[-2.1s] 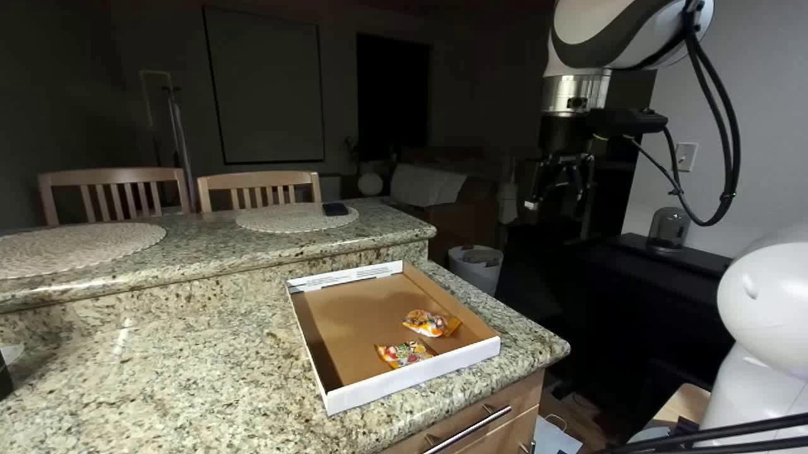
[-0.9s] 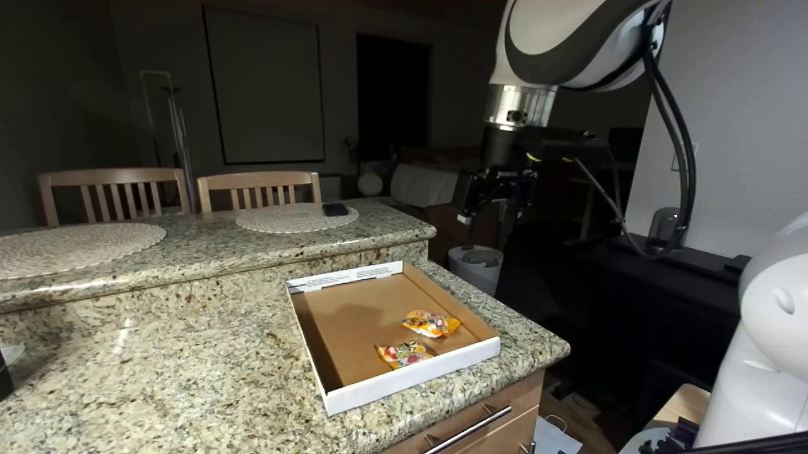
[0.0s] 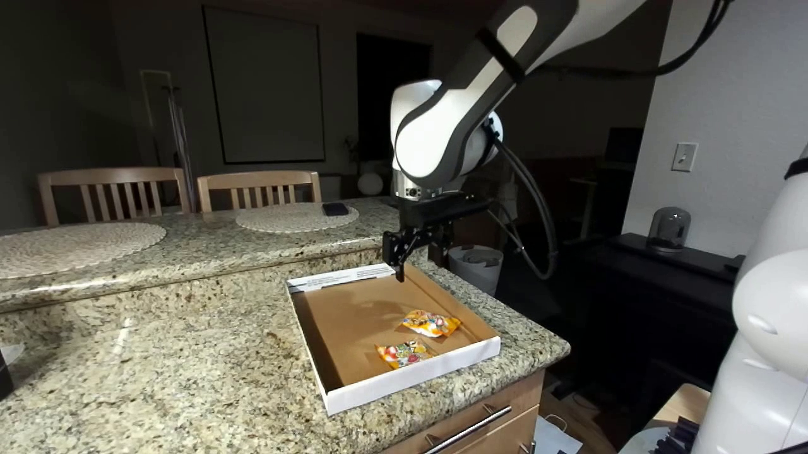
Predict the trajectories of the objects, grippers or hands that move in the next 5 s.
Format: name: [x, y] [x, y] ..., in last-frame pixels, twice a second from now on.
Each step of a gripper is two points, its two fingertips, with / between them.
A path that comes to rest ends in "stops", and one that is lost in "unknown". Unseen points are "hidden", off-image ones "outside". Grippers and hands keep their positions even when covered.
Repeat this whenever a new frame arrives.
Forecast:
shallow white cardboard box: [384, 329] [384, 329] [386, 328] [397, 323] [408, 322] stops
orange and white candy packet: [431, 324] [431, 324] [431, 322] [435, 316] [439, 314] [442, 315] [455, 312] stops
yellow multicoloured candy packet: [404, 354] [404, 354] [407, 351] [423, 341] [439, 338] stops
gripper: [439, 265]/[402, 277] [439, 297]/[406, 316] [419, 314]/[388, 335] [421, 314]/[405, 327] [429, 314]/[415, 325] [444, 305]/[421, 324] [446, 313]/[438, 321] [451, 312]/[450, 313] [446, 298]/[443, 300] [446, 274]/[441, 277] [475, 290]/[455, 307]

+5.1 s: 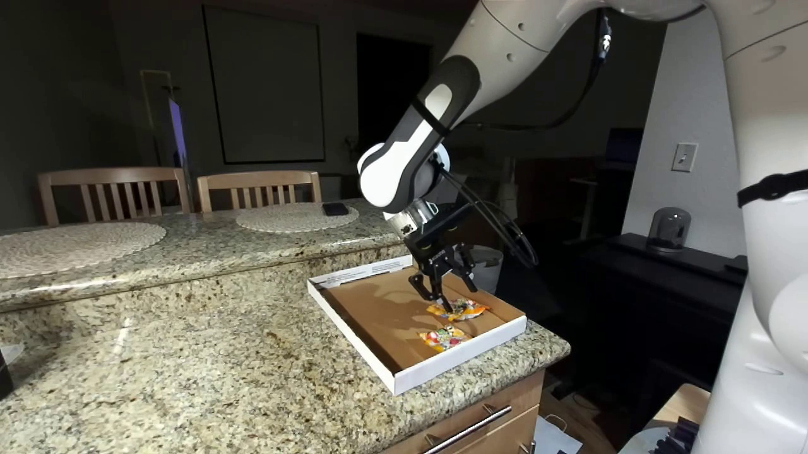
shallow white cardboard box: [412, 320] [412, 320] [415, 319] [417, 319] [420, 318] [429, 315] stops
orange and white candy packet: [457, 309] [457, 309] [460, 309] [462, 308] [470, 304] [479, 301] [479, 300] [471, 303] stops
yellow multicoloured candy packet: [444, 338] [445, 338] [447, 337] [449, 336] [453, 335] [467, 333] [472, 333] [472, 333] [472, 333] [472, 332] [467, 326]
gripper: [474, 292]/[453, 309] [469, 297]/[441, 323] [471, 296]/[445, 322] [477, 291]/[451, 317] [479, 295]/[460, 315] [477, 307]/[471, 314] [473, 309]/[472, 310] [456, 297]/[453, 300] [457, 284]/[453, 287] [494, 291]/[481, 311] [484, 288]/[463, 317]

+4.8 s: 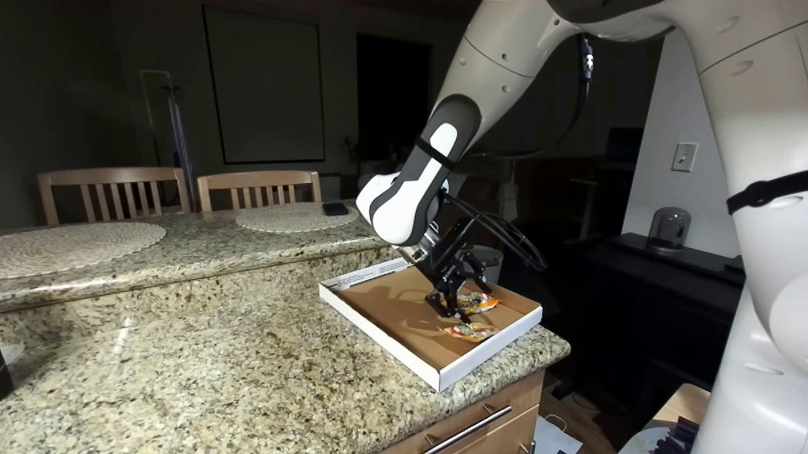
orange and white candy packet: [471, 303] [472, 303] [479, 298] [487, 294] [490, 294] [488, 296] stops
yellow multicoloured candy packet: [471, 332] [461, 319] [471, 315] [483, 313] [490, 314] stops
gripper: [489, 293]/[470, 320] [481, 282]/[460, 311] [493, 279]/[473, 309] [498, 284]/[484, 308] [495, 297]/[490, 307] [486, 304]/[485, 305] [462, 304]/[461, 305] [463, 279]/[454, 284] [477, 273]/[447, 279] [492, 307]/[450, 303] [495, 286]/[456, 273]

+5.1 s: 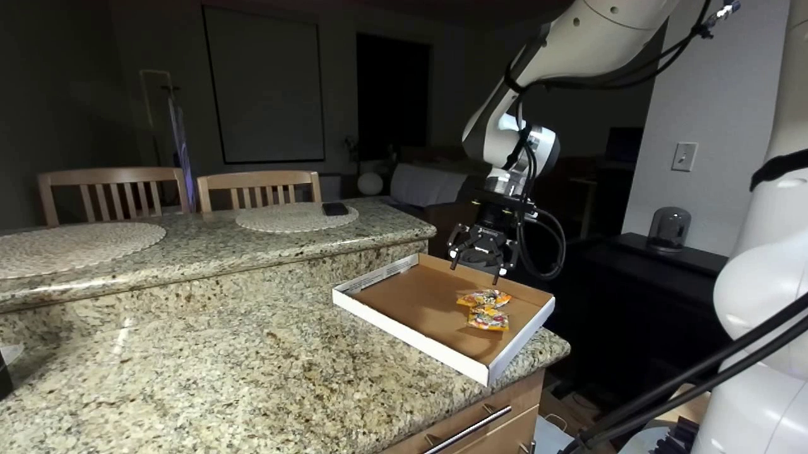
gripper: [493, 285]/[455, 272] [483, 292]/[452, 276] [490, 318]/[461, 300] [486, 316]/[462, 301] [487, 301]/[458, 282] [518, 318]/[481, 302] [523, 313]/[487, 298] [514, 307]/[479, 294] [506, 314]/[479, 305] [490, 311]/[479, 307] [477, 308]/[473, 307]

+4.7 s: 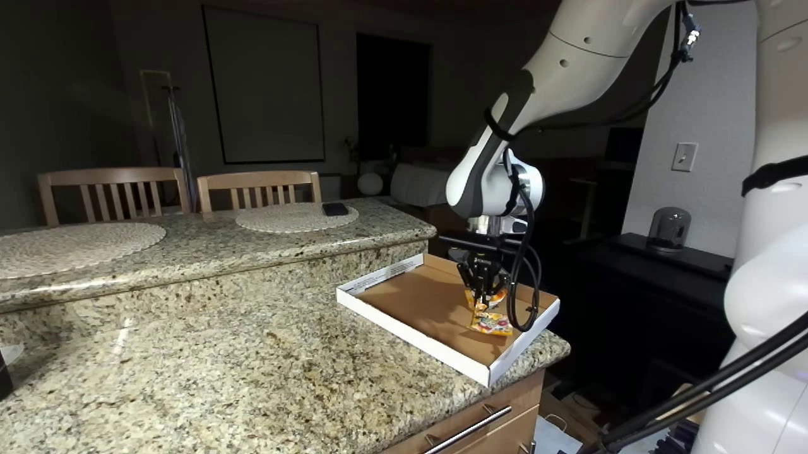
orange and white candy packet: [485, 299] [471, 288] [432, 223] [383, 146] [349, 274] [331, 286] stops
gripper: [485, 309]/[479, 307] [469, 305]/[467, 304] [440, 245]/[440, 245] [378, 139]/[376, 138] [368, 68]/[354, 55] [380, 149]/[350, 132] [413, 220]/[373, 209] [417, 255]/[375, 247] [415, 257]/[374, 250] [393, 267]/[354, 259] [374, 288]/[337, 280]

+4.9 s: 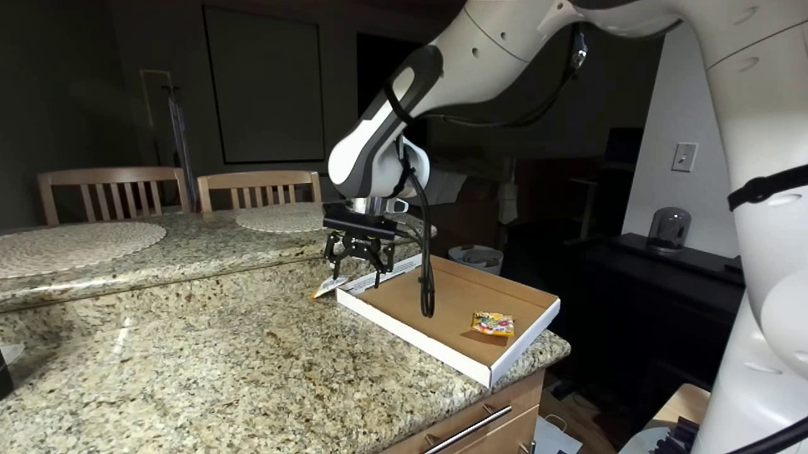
orange and white candy packet: [331, 286] [331, 286] [331, 286] [330, 287] [328, 288] [325, 287] [321, 288] [317, 290] [313, 274] [307, 223] [322, 207]
gripper: [375, 286]/[338, 279] [370, 278]/[336, 269] [368, 287]/[335, 278] [351, 289]/[329, 283] [344, 288]/[337, 286] [340, 288]/[335, 286] [340, 283]/[329, 280] [337, 284]/[337, 284] [323, 264]/[323, 264] [309, 203]/[308, 203] [336, 189]/[334, 187]

